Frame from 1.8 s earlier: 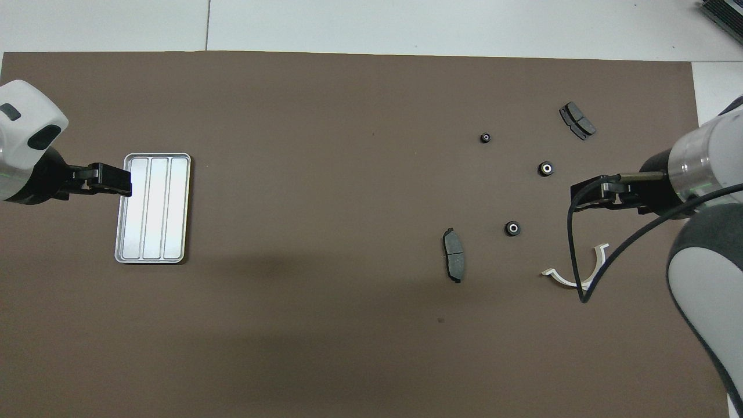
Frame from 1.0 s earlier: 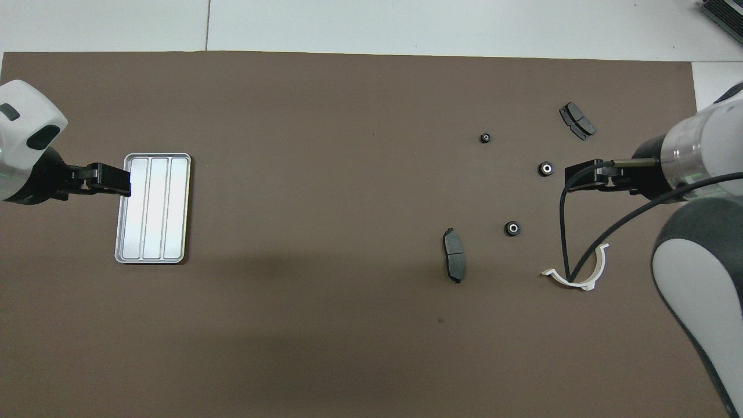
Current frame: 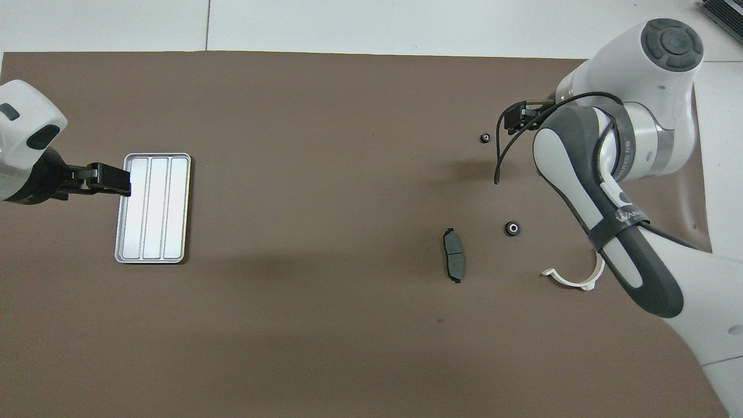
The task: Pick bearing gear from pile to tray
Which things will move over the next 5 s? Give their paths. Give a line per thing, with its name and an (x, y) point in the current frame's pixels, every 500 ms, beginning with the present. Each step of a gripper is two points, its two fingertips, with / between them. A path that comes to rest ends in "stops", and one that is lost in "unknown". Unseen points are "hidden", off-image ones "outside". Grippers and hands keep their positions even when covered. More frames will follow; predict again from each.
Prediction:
robot's left gripper: (124, 188)/(64, 192) (123, 188)/(64, 192) (123, 188)/(64, 192) (123, 188)/(64, 191) (123, 188)/(64, 191) (123, 188)/(64, 191) (123, 188)/(64, 191) (123, 188)/(64, 191) (123, 188)/(63, 191) (130, 187)/(70, 190) (271, 190)/(217, 195)
robot's right gripper: (555, 132)/(511, 130) (521, 127)/(482, 128) (506, 130)/(472, 131) (500, 135)/(476, 137) (486, 136)/(477, 137) (444, 147)/(434, 147) (370, 189)/(359, 188) (330, 225)/(320, 224) (336, 235)/(321, 234) (364, 215)/(322, 210) (444, 197)/(400, 192)

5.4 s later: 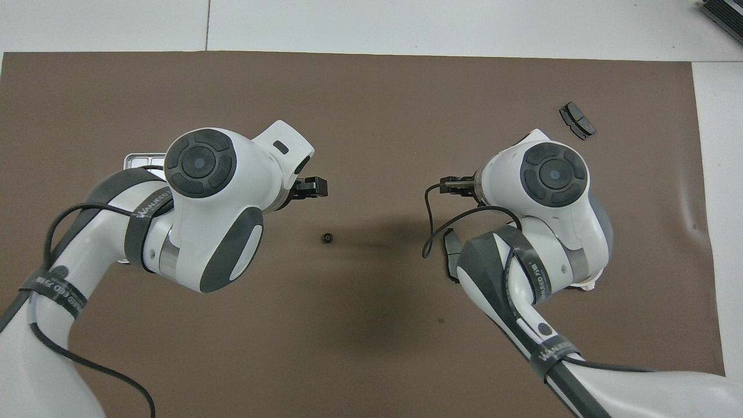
small black bearing gear: (327, 238) (327, 238) hidden hidden hidden hidden hidden hidden (286, 187) (206, 180) (155, 192)
robot's left gripper: (312, 190)/(266, 193) (342, 210)/(300, 211) (342, 233)/(307, 232) (338, 235)/(317, 234) (337, 235)/(318, 234) (336, 235)/(321, 234) (332, 232)/(321, 232) (329, 229)/(318, 229) (283, 191)/(272, 192) (192, 181)/(181, 182) (133, 196)/(122, 196)
robot's right gripper: (499, 190)/(455, 187) (544, 193)/(501, 193) (541, 212)/(500, 214) (528, 222)/(498, 222) (526, 228)/(499, 228) (517, 227)/(503, 227) (512, 209)/(496, 209) (485, 201)/(469, 201) (429, 207)/(413, 206) (365, 207)/(349, 205) (328, 222)/(312, 221)

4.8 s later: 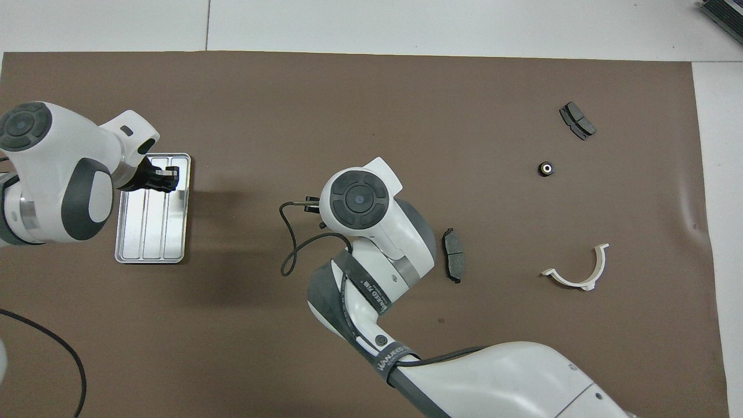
small black bearing gear: (168, 183) (136, 203) (137, 204) hidden (137, 204) (137, 204) (137, 204) (137, 204) hidden (137, 204) (137, 204)
black bearing gear with silver centre: hidden hidden hidden (318, 230) (318, 230) hidden hidden hidden (266, 178) (168, 186) (157, 207)
robot's left gripper: (147, 187)/(137, 187) (135, 201)/(124, 201) (148, 193)/(119, 191) (254, 184)/(225, 183) (320, 210)/(294, 210) (331, 220)/(308, 219) (328, 225)/(308, 224) (324, 225)/(309, 224) (271, 180)/(256, 182) (177, 181)/(162, 182) (166, 200)/(140, 200)
robot's right gripper: (335, 218)/(320, 216) (326, 228)/(310, 228) (345, 217)/(304, 213) (436, 174)/(393, 167) (529, 153)/(485, 151) (563, 153)/(523, 152) (564, 167)/(526, 165) (557, 170)/(530, 168) (548, 164)/(533, 164) (468, 163)/(453, 161) (373, 203)/(358, 201)

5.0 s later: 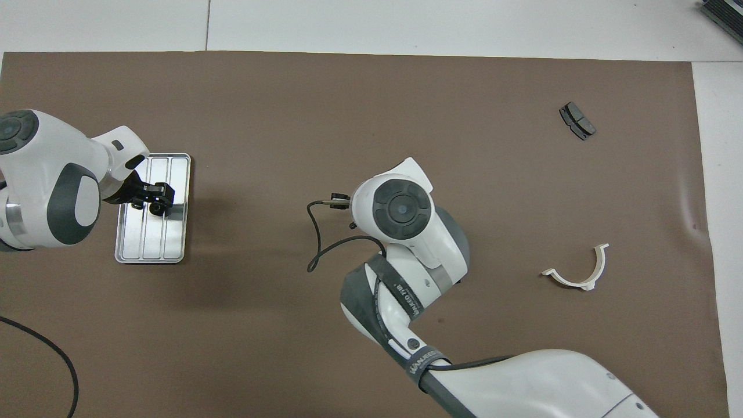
black bearing gear with silver centre: hidden hidden hidden (320, 229) (320, 229) hidden hidden (237, 178) (176, 189) (162, 216) (158, 230)
robot's left gripper: (166, 200)/(140, 199) (193, 184)/(164, 183) (263, 175)/(234, 177) (330, 198)/(303, 198) (334, 219)/(310, 218) (328, 227)/(313, 226) (315, 212)/(300, 212) (236, 171)/(220, 173) (178, 183)/(163, 183) (163, 216)/(148, 215) (163, 231)/(148, 229)
robot's right gripper: (371, 203)/(356, 201) (329, 227)/(314, 225) (358, 208)/(316, 202) (485, 175)/(439, 164) (590, 177)/(535, 171) (662, 171)/(598, 167) (674, 178)/(610, 173) (666, 179)/(603, 175) stops

